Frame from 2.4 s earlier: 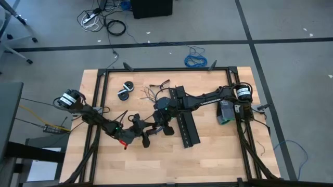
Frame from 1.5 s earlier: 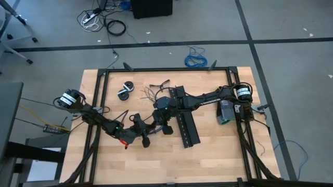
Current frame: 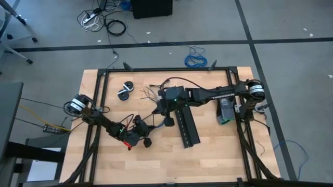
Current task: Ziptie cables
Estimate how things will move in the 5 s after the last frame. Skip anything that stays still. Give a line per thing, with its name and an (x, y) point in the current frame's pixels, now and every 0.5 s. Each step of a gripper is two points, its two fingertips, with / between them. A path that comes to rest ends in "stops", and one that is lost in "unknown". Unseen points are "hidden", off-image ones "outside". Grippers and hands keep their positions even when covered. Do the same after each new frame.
zip-tied cable bundle: (160, 112) (161, 112) (161, 111) (161, 111) (159, 113) (157, 115) (156, 117) (157, 116) (158, 115) (160, 115) (162, 114)
robot's left gripper: (155, 127)/(156, 128) (155, 128)/(156, 128) (155, 128)/(155, 128) (155, 126)/(155, 126) (151, 128)/(151, 128) (150, 135)/(150, 135) (148, 139)/(148, 139) (150, 137)/(150, 137) (151, 135)/(151, 135) (153, 137)/(153, 137) (157, 131)/(157, 131)
robot's right gripper: (152, 113)/(152, 113) (152, 105)/(152, 105) (152, 103)/(152, 103) (163, 111)/(162, 107) (166, 108)/(165, 100) (158, 110)/(157, 104) (152, 111)/(153, 104) (153, 108)/(156, 104) (154, 113)/(157, 108) (157, 110)/(157, 109) (155, 102)/(155, 102)

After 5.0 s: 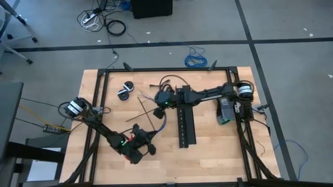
zip-tied cable bundle: (162, 114) (171, 103) (185, 99) (191, 96) (190, 104) (186, 107) (186, 108) (180, 105) (175, 98) (175, 97) (178, 96)
robot's left gripper: (157, 131)/(157, 131) (171, 125)/(171, 125) (188, 118)/(188, 118) (196, 112)/(196, 112) (196, 120)/(196, 120) (192, 125)/(192, 125) (192, 125)/(192, 125) (178, 116)/(178, 116) (167, 100)/(167, 100) (170, 98)/(170, 98) (173, 100)/(173, 100)
robot's right gripper: (155, 102)/(155, 102) (169, 88)/(169, 88) (178, 82)/(178, 82) (183, 79)/(183, 79) (181, 92)/(181, 92) (175, 96)/(175, 96) (174, 99)/(175, 95) (188, 92)/(188, 87) (188, 109)/(186, 102) (175, 107)/(174, 99) (171, 104)/(171, 99)

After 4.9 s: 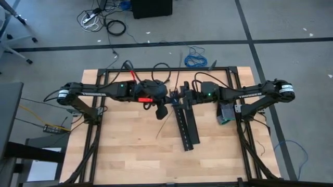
zip-tied cable bundle: (176, 97) (182, 94) (188, 90) (192, 87) (189, 89) (183, 94) (180, 94) (180, 92) (176, 86) (158, 62) (154, 57)
robot's left gripper: (172, 100)/(172, 100) (172, 99)/(172, 100) (168, 89)/(170, 95) (162, 96)/(163, 103) (173, 84)/(174, 92) (174, 82)/(176, 89) (173, 79)/(175, 85) (173, 81)/(173, 82) (168, 72)/(168, 72) (151, 49)/(151, 49) (140, 24)/(140, 24)
robot's right gripper: (172, 105)/(171, 99) (171, 102)/(171, 102) (183, 92)/(183, 92) (194, 78)/(194, 78) (194, 81)/(194, 81) (183, 89)/(183, 89) (181, 90)/(181, 90) (181, 93)/(181, 92) (181, 90)/(178, 81) (179, 89)/(181, 83) (176, 104)/(180, 99)

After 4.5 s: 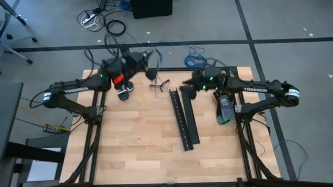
zip-tied cable bundle: (158, 62) (154, 57) (150, 52) (149, 48) (151, 51) (152, 53) (150, 56) (163, 74) (178, 87) (173, 91) (167, 94)
black slotted cable duct: (181, 121) (184, 121) (186, 121) (182, 120) (170, 122) (166, 127) stops
robot's left gripper: (151, 49)/(151, 49) (140, 24)/(140, 24) (142, 25)/(142, 25) (143, 25)/(143, 25) (146, 28)/(146, 28) (148, 33)/(148, 33) (146, 38)/(146, 38) (162, 62)/(162, 62) (171, 77)/(171, 77) (166, 93)/(166, 93) (160, 85)/(160, 85)
robot's right gripper: (179, 89)/(181, 83) (176, 104)/(180, 99) (177, 107)/(180, 104) (170, 115)/(170, 115) (153, 120)/(153, 120) (151, 128)/(151, 125) (151, 116)/(149, 107) (187, 127)/(187, 127) (161, 129)/(161, 129) (165, 112)/(165, 112) (166, 133)/(166, 133)

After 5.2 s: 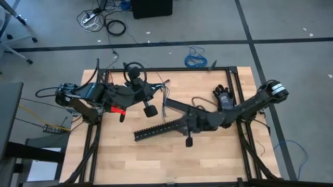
zip-tied cable bundle: (165, 95) (173, 88) (176, 89) (168, 99) (165, 103) (167, 102) (168, 102) (168, 103) (168, 105) (163, 112) (160, 124)
robot's left gripper: (161, 85)/(161, 85) (161, 86)/(161, 86) (161, 87)/(161, 87) (164, 96)/(164, 96) (163, 92)/(163, 92) (163, 91)/(163, 91) (164, 91)/(164, 91) (164, 92)/(164, 92) (160, 109)/(160, 109) (149, 123)/(149, 123) (141, 129)/(141, 129)
robot's right gripper: (169, 128)/(169, 124) (184, 95)/(190, 84) (215, 73)/(220, 64) (196, 86)/(197, 86) (185, 98)/(187, 92) (171, 109)/(174, 98) (165, 113)/(168, 103) (165, 108)/(166, 104) (169, 111)/(169, 110) (169, 119)/(169, 119) (168, 127)/(168, 127)

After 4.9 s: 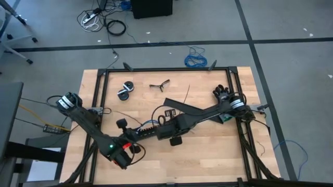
zip-tied cable bundle: (160, 123) (161, 128) (162, 131) (162, 131) (163, 130) stops
robot's left gripper: (140, 127)/(140, 127) (141, 134)/(141, 134) stops
robot's right gripper: (169, 127)/(169, 127) (168, 129)/(168, 129) (170, 133)/(170, 133) (171, 135)/(171, 134) (183, 133)/(182, 130) (189, 130)/(188, 128) (184, 119)/(184, 119) (195, 102)/(195, 101) (194, 103)/(194, 103) (193, 106)/(193, 106) (192, 110)/(192, 109)

